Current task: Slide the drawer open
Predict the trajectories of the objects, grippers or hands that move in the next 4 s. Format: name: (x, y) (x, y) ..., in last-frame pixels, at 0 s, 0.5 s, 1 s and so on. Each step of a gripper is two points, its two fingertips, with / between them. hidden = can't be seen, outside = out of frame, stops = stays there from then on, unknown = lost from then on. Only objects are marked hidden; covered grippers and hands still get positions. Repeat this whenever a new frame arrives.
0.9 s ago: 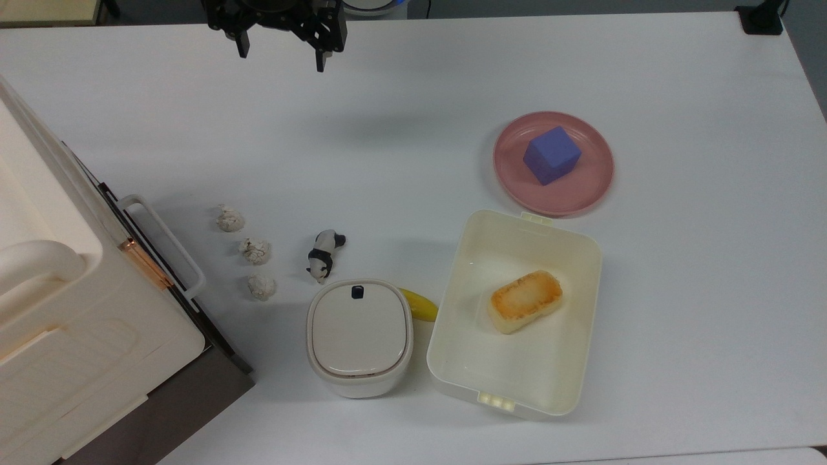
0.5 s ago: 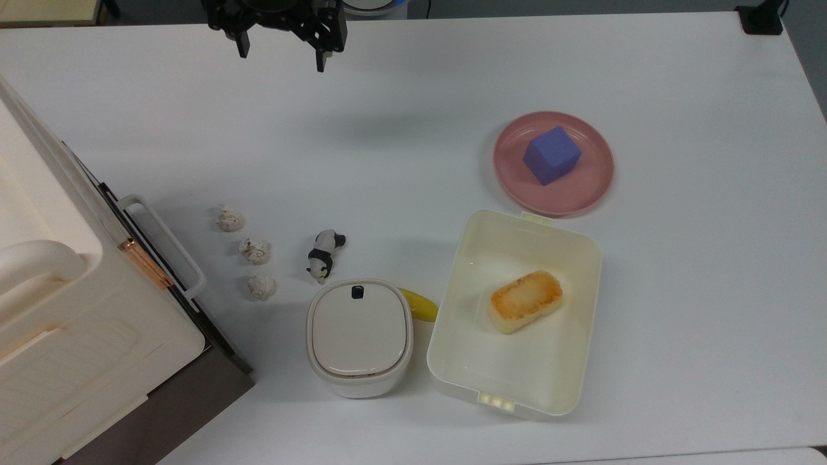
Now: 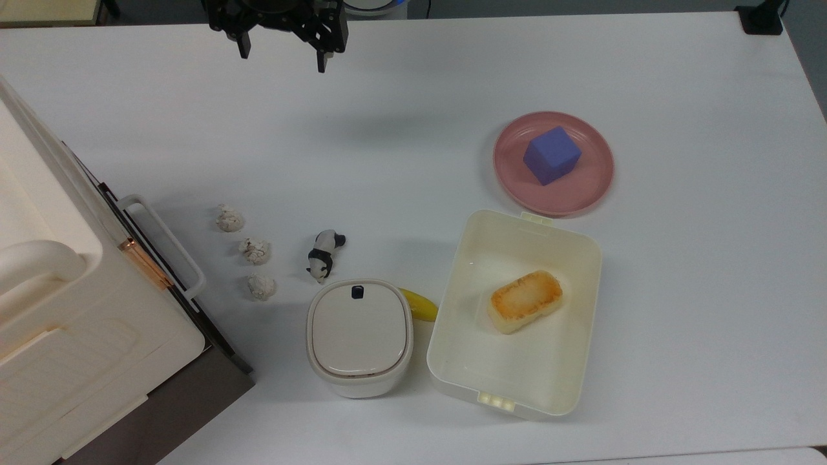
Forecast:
wooden drawer with white handle: (110, 279) (110, 279) (110, 279) (110, 279) (110, 279) (111, 278) (130, 267) (181, 238) (181, 238)
gripper: (250, 55)/(319, 68) (252, 60)/(322, 72) (221, 103)/(290, 93) (188, 187)/(252, 176) (154, 231)/(213, 224) (151, 239)/(192, 234) (181, 245)/(205, 242) (276, 205)/(297, 200) (333, 150)/(373, 146)

